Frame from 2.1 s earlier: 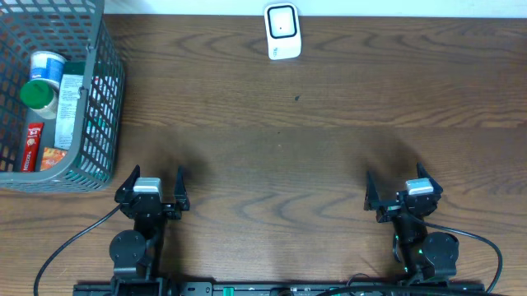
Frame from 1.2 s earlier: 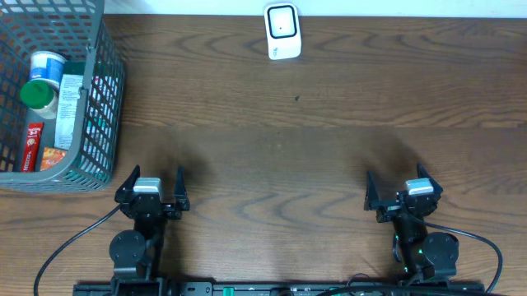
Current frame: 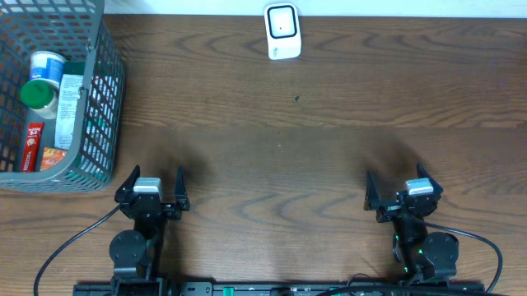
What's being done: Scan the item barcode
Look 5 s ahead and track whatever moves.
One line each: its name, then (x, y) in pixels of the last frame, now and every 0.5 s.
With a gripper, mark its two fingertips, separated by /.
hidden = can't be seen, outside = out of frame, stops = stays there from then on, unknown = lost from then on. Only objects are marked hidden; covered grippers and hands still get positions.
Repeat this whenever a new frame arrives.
robot's left gripper: (141, 167)/(180, 169) (142, 167)/(180, 169) (148, 167)/(187, 171) (104, 135)/(153, 131) (45, 64)/(99, 49) outside/(30, 41) outside/(27, 67) (10, 89)/(42, 69) (16, 89)/(45, 69) (19, 101)/(49, 81) (26, 101)/(47, 87)

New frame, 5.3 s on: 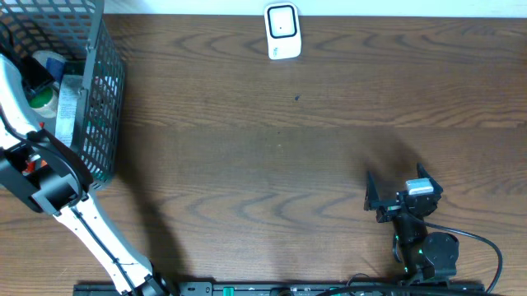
white jar with green lid: (40, 98) (35, 90) (30, 86) hidden (223, 138) (284, 184) (300, 194) (308, 202) (303, 204) stops
robot's left gripper: (25, 99)/(46, 85) (11, 91)/(34, 74) outside (30, 60)/(69, 41) (213, 123)/(247, 129) (279, 168)/(305, 180) (298, 181)/(321, 192) (307, 183)/(327, 194) (297, 180)/(324, 197) (300, 163)/(328, 182) (245, 94)/(279, 105)

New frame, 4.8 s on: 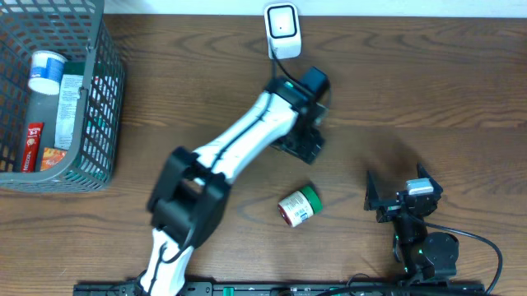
small orange packet: (55, 160) hidden (55, 160) (55, 160) (55, 160) hidden hidden (18, 113) (181, 94) (293, 137) (326, 155)
robot's left gripper: (279, 142)/(308, 156) (84, 16)/(133, 6) outside/(39, 72) (34, 151)/(66, 126) (34, 170)/(69, 150) (48, 176)/(75, 160) (56, 160)/(62, 156) (28, 98)/(35, 92) (203, 106)/(210, 106) (305, 129)/(310, 131) (301, 138)/(322, 145)

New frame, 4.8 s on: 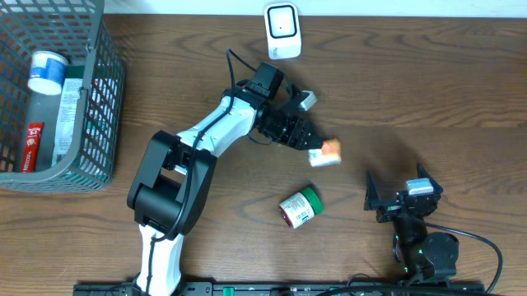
large flat green 3M package: (83, 123) (83, 123) (83, 123) (83, 123) (83, 123) (85, 121) (85, 117) (84, 111) (75, 103) (29, 84) (53, 83)
robot's left gripper: (306, 141)/(322, 146) (289, 117)/(316, 127) (62, 32)/(118, 21) outside/(41, 70) (55, 130)/(85, 111) (70, 133)/(96, 115) (82, 113)/(88, 108) (86, 105)/(87, 103) (99, 112)/(104, 108) (45, 69)/(46, 68) (63, 61)/(65, 60)

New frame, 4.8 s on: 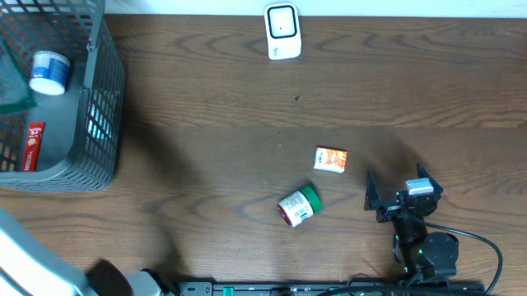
large flat green 3M package: (2, 72) (131, 99) (238, 126) (254, 148) stops
pale mint soft packet: (100, 114) (100, 114) (100, 114) (100, 114) (100, 114) (100, 114) (99, 114) (98, 114) (95, 111) (68, 94) (89, 67)
robot's left gripper: outside (185, 94)/(186, 94) (245, 133)/(246, 133) (238, 133)/(265, 125) (98, 52)/(136, 36) (9, 94)/(44, 65) (64, 117)/(96, 99) (77, 126)/(108, 109) (98, 118)/(103, 115) (64, 101)/(66, 100) (99, 84)/(102, 83)

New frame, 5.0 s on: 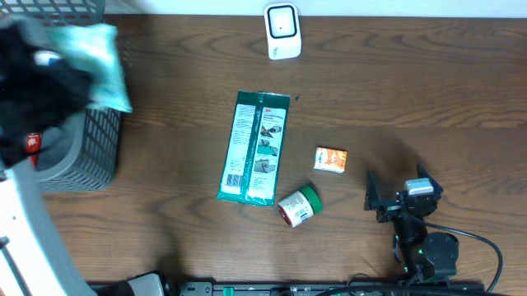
pale mint soft packet: (89, 67) (228, 116) (265, 140) (267, 145) stops
red Nescafe sachet: (33, 148) (33, 148) (33, 148) (33, 148) hidden (33, 148) (33, 148) (33, 148) hidden (49, 142) (54, 139)
robot's left gripper: (99, 84)/(102, 83) (240, 129)/(242, 130) (260, 144)/(262, 144) (249, 138)/(277, 138) (86, 56)/(130, 43) outside/(16, 90) (20, 136)/(51, 124) (28, 150)/(58, 141) (25, 161)/(56, 147) (39, 154)/(59, 142) (59, 144)/(62, 142)

